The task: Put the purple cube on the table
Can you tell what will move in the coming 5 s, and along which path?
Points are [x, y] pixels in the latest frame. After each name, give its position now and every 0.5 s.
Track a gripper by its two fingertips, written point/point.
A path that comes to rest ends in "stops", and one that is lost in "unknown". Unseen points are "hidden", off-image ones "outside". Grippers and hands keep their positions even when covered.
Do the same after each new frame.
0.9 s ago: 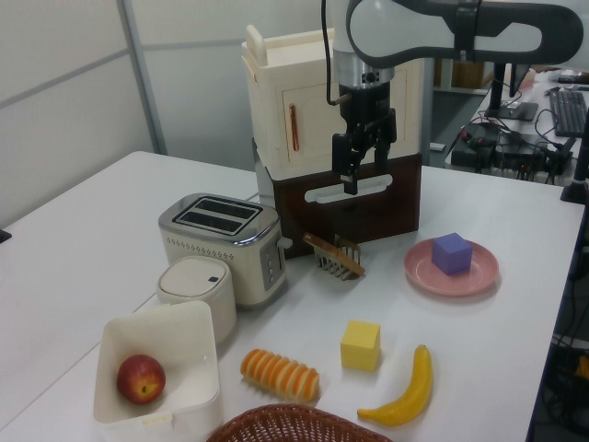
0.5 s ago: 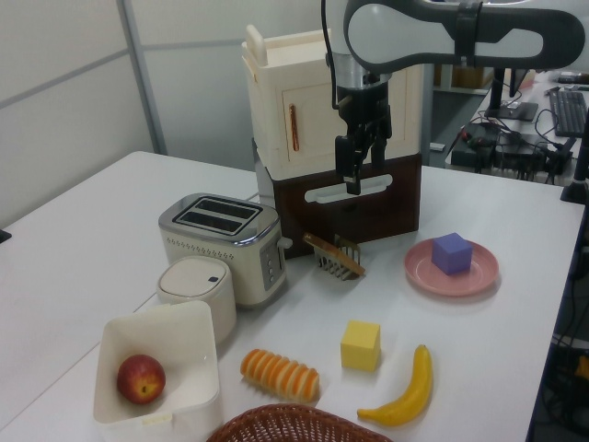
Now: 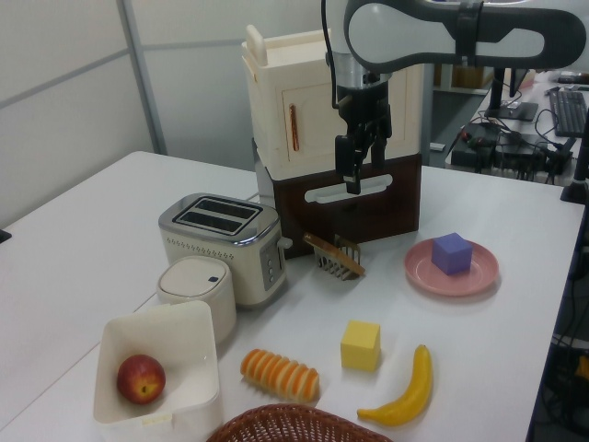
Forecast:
gripper: [377, 167]/[354, 192] [387, 163]/[361, 185] [422, 158]/[392, 175] [429, 186]/[393, 197] [459, 190]/[419, 195] [480, 213]/[441, 225] [476, 218]/[441, 232] [473, 226]/[440, 242] [470, 233]/[437, 249] [470, 234]/[437, 250] [469, 240]/[438, 256]

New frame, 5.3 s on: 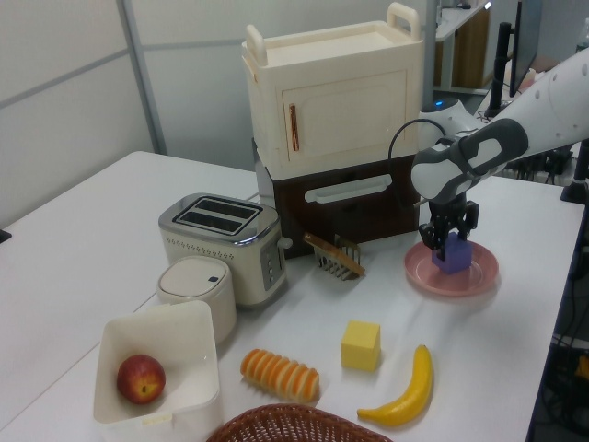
purple cube: [452, 253] [446, 246] [416, 238] [379, 249] [368, 256] [350, 289] [347, 294] stops
gripper: [463, 248]/[443, 258] [460, 242]/[441, 252] [426, 227]/[407, 238] [383, 245]/[366, 258] [377, 249]/[360, 262] [378, 240]/[348, 262] [386, 224]/[357, 247] [396, 159]/[368, 183] [390, 175]/[360, 193] [385, 179]/[357, 198] [382, 186]/[356, 206]

